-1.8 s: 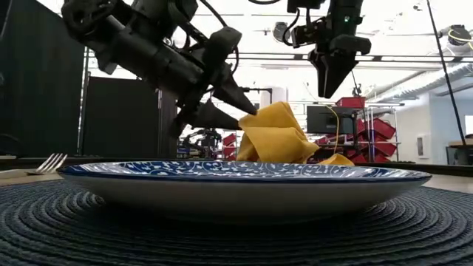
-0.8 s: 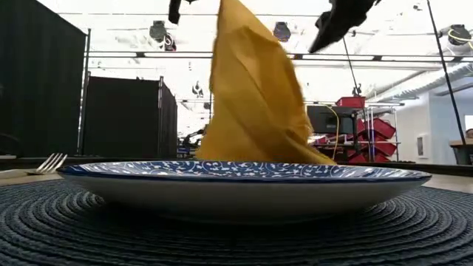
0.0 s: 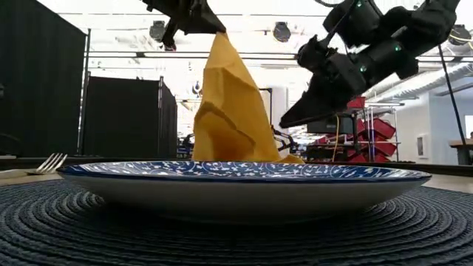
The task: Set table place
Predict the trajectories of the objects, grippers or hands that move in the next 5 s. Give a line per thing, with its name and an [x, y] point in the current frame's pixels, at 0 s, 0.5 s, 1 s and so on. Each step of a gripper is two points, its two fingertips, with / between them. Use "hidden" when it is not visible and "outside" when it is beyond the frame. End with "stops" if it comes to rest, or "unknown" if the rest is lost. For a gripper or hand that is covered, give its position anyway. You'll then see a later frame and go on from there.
yellow cloth napkin: [235, 115] [232, 116] [233, 117] [233, 120] [233, 121] [232, 122] [231, 122] stops
left gripper: [225, 30]/[224, 32] [224, 34]/[222, 36] [224, 35]/[223, 37] [220, 42]/[219, 44] [220, 45]/[218, 47] [220, 46]/[218, 48] [220, 46]/[219, 48] [221, 42]/[220, 44] [222, 40]/[221, 42] [219, 44]/[218, 46] [222, 37]/[221, 39]
right gripper: [279, 124]/[283, 128] [256, 115]/[259, 119] [246, 116]/[249, 119] [236, 109]/[240, 113] [218, 119]/[222, 124] [200, 132]/[202, 135] [205, 137]/[208, 140] [208, 144]/[214, 149] [207, 146]/[213, 149] [209, 151]/[213, 155] [212, 136]/[210, 147]

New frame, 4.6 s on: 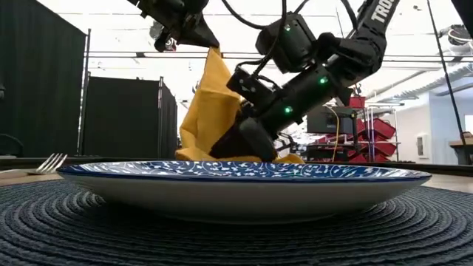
yellow cloth napkin: [228, 122] [229, 118] [230, 115] [229, 114] [229, 112] [235, 106] [249, 91] [255, 94] [261, 100] [262, 103] [268, 111]
left gripper: [219, 45]/[217, 47] [223, 35]/[222, 37] [226, 29]/[224, 32] [224, 31]/[223, 33] [223, 33]/[222, 35] [225, 30]/[223, 33] [225, 24]/[224, 27] [242, 33]/[239, 37] [241, 40]/[232, 48] [226, 76]/[220, 81] [216, 77]/[212, 81]
right gripper: [209, 152]/[214, 157] [212, 132]/[209, 145] [219, 112]/[211, 131] [232, 92]/[222, 115] [245, 72]/[234, 98] [271, 51]/[273, 55] [302, 15]/[303, 18] [307, 19]/[308, 22] [319, 37]/[321, 40] stops

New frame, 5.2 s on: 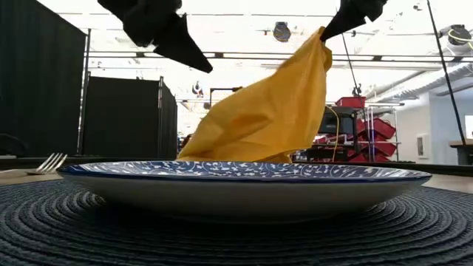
yellow cloth napkin: [272, 115] [272, 115] [269, 111] [266, 109] [265, 111] [265, 113] [256, 91] [273, 66] [258, 61] [240, 68] [241, 69]
left gripper: [213, 68]/[209, 72] [242, 110]/[239, 115] [246, 103]/[239, 113] [244, 104]/[234, 113] [221, 117]/[212, 126] [203, 129]/[197, 134] [204, 78]/[200, 81] outside outside outside outside
right gripper: [320, 38]/[322, 41] [320, 39]/[322, 42] [319, 40]/[322, 43] [319, 40]/[321, 43] [318, 39]/[320, 42] [317, 39]/[320, 42] [318, 27]/[321, 30] outside outside outside outside

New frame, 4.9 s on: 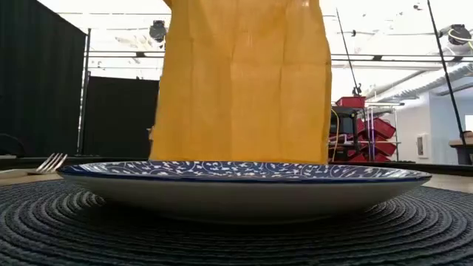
yellow cloth napkin: [242, 74] [236, 48] [251, 81] [257, 88] [249, 94] [247, 102] [246, 111] [249, 119] [251, 124] [255, 127] [262, 130]
left gripper: outside outside outside [185, 22]/[183, 23] [186, 31]/[184, 32] [192, 45]/[189, 47] [197, 62]/[194, 63] [197, 70]/[195, 71] [193, 69]/[190, 71] [187, 75]/[185, 76] [183, 85]/[181, 86]
right gripper: outside outside outside [316, 7]/[318, 9] [316, 20]/[318, 22] [316, 44]/[318, 47] [316, 66]/[319, 68] [319, 80]/[321, 81] [330, 91]/[332, 92] [344, 97]/[346, 98] [358, 99]/[361, 100]

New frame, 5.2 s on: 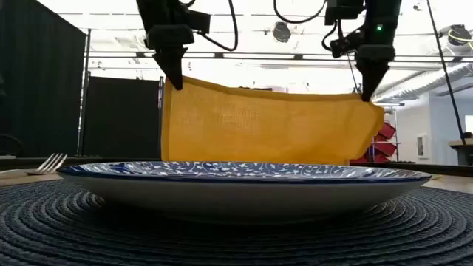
yellow cloth napkin: [265, 132] [273, 137] [276, 145] [277, 153] [285, 171] [285, 171] [285, 171] [285, 171] hidden hidden hidden
blue and white patterned plate: [245, 190] [245, 190] [245, 190] [245, 190] [245, 190] [245, 190] [245, 190] [247, 191] [252, 194] [256, 197] [256, 197]
left gripper: [181, 89]/[179, 90] [183, 90]/[181, 91] [181, 95]/[178, 97] [174, 101]/[170, 103] [162, 117]/[158, 121] [200, 112]/[196, 115] [224, 124]/[218, 127] [213, 161]/[207, 166] [206, 170]/[201, 173] [206, 170]/[201, 173] [231, 106]/[225, 109]
right gripper: [364, 100]/[367, 101] [382, 114]/[385, 115] [388, 118]/[392, 120] [389, 117]/[394, 119] [389, 117]/[395, 118] [387, 133]/[392, 135] [395, 157]/[400, 159] [378, 159]/[383, 161] [366, 169]/[370, 171] [330, 166]/[335, 168] [354, 151]/[359, 153]

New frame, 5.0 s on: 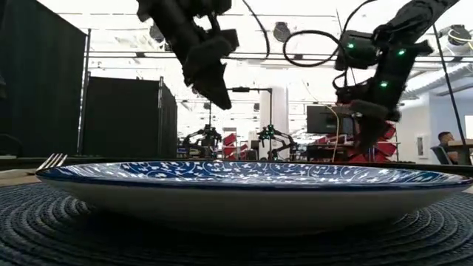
left gripper: [231, 106]/[225, 109] [202, 127]/[197, 129] [178, 150]/[174, 151] [171, 166]/[167, 167] [171, 167]/[167, 168] [173, 167]/[169, 168] [179, 163]/[175, 165] [201, 149]/[198, 150] [199, 146]/[196, 148] [184, 146]/[180, 148] [180, 149]/[177, 150]
right gripper: [354, 151]/[359, 153] [364, 144]/[369, 146] [395, 163]/[400, 165] [398, 171]/[402, 173] [380, 172]/[385, 174] [355, 163]/[360, 166] [332, 145]/[338, 149] [348, 167]/[353, 169] [323, 159]/[328, 162] [282, 129]/[288, 134] [230, 147]/[236, 152]

